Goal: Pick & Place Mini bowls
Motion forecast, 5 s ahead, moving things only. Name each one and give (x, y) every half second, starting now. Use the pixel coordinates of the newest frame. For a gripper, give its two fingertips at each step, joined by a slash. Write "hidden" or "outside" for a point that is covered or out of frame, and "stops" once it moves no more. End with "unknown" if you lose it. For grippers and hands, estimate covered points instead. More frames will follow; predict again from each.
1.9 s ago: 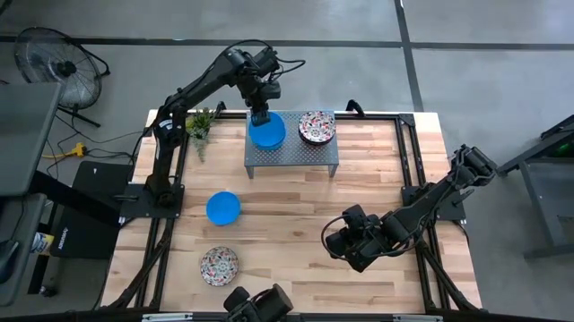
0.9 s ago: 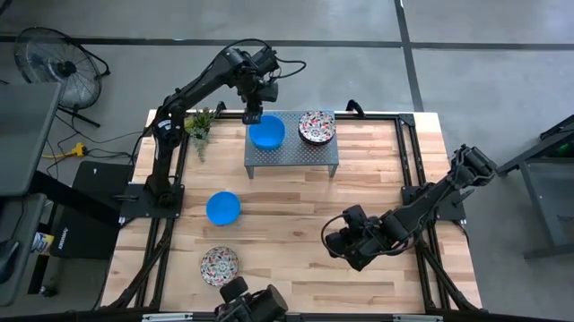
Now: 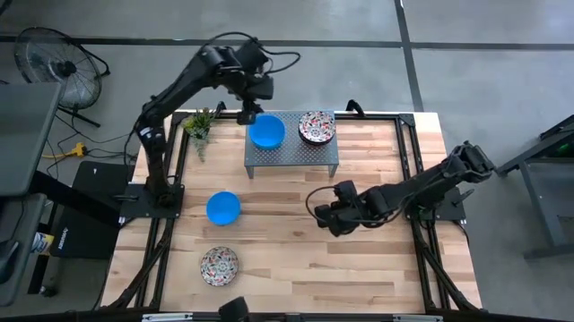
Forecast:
blue mini bowl: (223, 208) (223, 208) (223, 208) (223, 208) (223, 208) (223, 208) (223, 208) (223, 208) (223, 208) (219, 206) (227, 182)
robot's left gripper: (266, 101)/(264, 112) (252, 110)/(249, 123) (264, 138)/(260, 151) (264, 186)/(262, 198) (222, 189)/(226, 199) (206, 192)/(212, 200) (208, 192)/(215, 199) (211, 195)/(218, 202) (213, 198)/(215, 200) (212, 199)/(212, 199) (216, 173)/(216, 173)
robot's right gripper: (332, 209)/(332, 208) (337, 187)/(337, 187) (367, 174)/(367, 174) (388, 169)/(388, 169) (388, 166)/(388, 166) (386, 166)/(386, 166) (382, 171)/(382, 171) stops

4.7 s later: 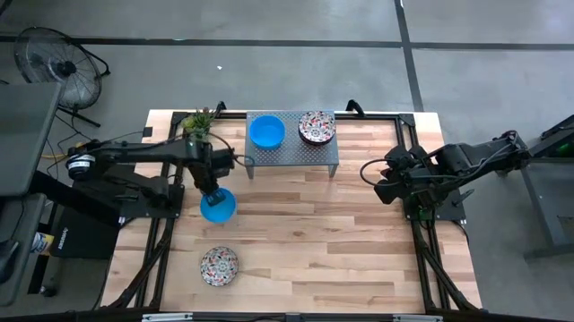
blue mini bowl: (218, 205) (233, 167) (245, 140) (255, 129) (263, 120) (264, 123) (265, 129) stops
robot's left gripper: (212, 194)/(212, 194) (222, 155)/(222, 155) (244, 126)/(244, 126) (260, 116)/(260, 116) (256, 111)/(256, 111) (257, 114)/(257, 114) (259, 118)/(259, 118) (259, 117)/(260, 120) (257, 104)/(260, 112) (272, 106)/(272, 107) (273, 112)/(273, 112)

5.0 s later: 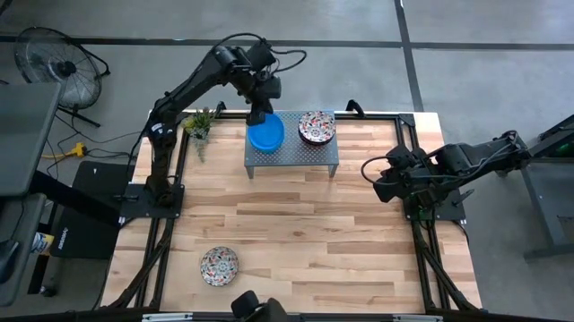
robot's left gripper: (273, 112)/(273, 112) (270, 113)/(270, 113) (267, 114)/(267, 114) (266, 114)/(266, 114) (257, 112)/(257, 112) (255, 129)/(255, 129) (253, 161)/(253, 161) (240, 196)/(240, 196) (220, 223)/(220, 223) (217, 239)/(217, 244) (203, 248)/(205, 256)

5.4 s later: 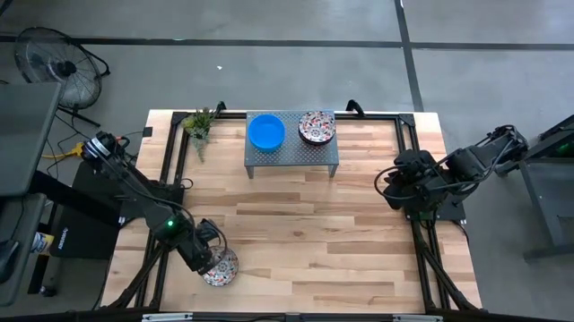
multicolored patterned mini bowl: (219, 267) (219, 267) (219, 267) (235, 255) (254, 241) (272, 230) (280, 231) (288, 232) (296, 233) (299, 233) (301, 234)
robot's left gripper: (204, 249)/(208, 256) (205, 250)/(210, 257) (208, 253)/(211, 257) (214, 252)/(214, 253) (240, 235)/(240, 235) (266, 216)/(266, 216) (279, 227)/(279, 227) (288, 228)/(288, 228) (294, 217)/(294, 217) (302, 216)/(302, 216) (302, 214)/(302, 214)
robot's right gripper: (385, 178)/(389, 175) (385, 178)/(388, 174) (385, 178)/(388, 175) (385, 178)/(388, 175) (366, 192)/(370, 188) (344, 215)/(348, 213) (322, 220)/(326, 218) (314, 224)/(318, 223) (308, 235)/(318, 232) stops

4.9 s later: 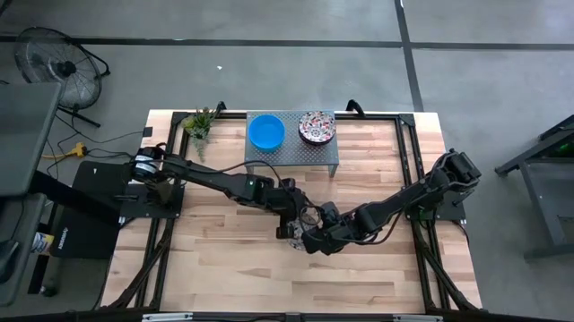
multicolored patterned mini bowl: (301, 233) (301, 237) (301, 240) (319, 230) (342, 217) (358, 202) (374, 188) (370, 172) (354, 157) (338, 142) (327, 119)
robot's left gripper: (302, 214)/(302, 214) (302, 214)/(302, 215) (302, 213)/(299, 223) (278, 190)/(274, 201) (267, 188)/(263, 198) (258, 197)/(256, 208) (248, 190)/(248, 201) (237, 185)/(236, 196) (231, 182)/(229, 193) stops
robot's right gripper: (311, 236)/(318, 232) (315, 235)/(317, 234) (316, 237)/(316, 237) (327, 239)/(327, 239) (353, 213)/(353, 213) (383, 188)/(383, 188) (392, 179)/(392, 179) (385, 173)/(385, 173) (369, 166)/(369, 166) (343, 146)/(344, 146) (336, 125)/(337, 125)

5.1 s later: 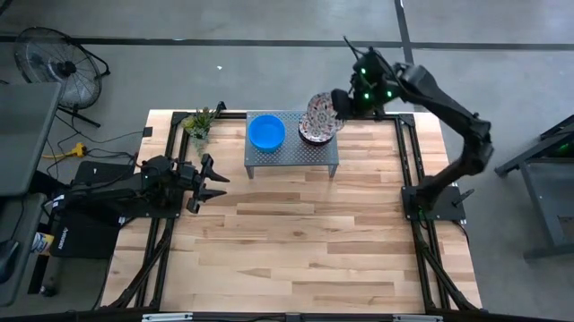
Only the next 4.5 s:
multicolored patterned mini bowl: (326, 114) (318, 110) (316, 121) stops
robot's right gripper: (336, 120)/(336, 120) (331, 115)/(332, 115) (329, 125)/(329, 125) (329, 127)/(329, 127) (326, 125)/(329, 125) (329, 118)/(336, 119) (343, 109)/(349, 108) (346, 115)/(346, 115) (330, 126)/(330, 126) (324, 131)/(324, 131)

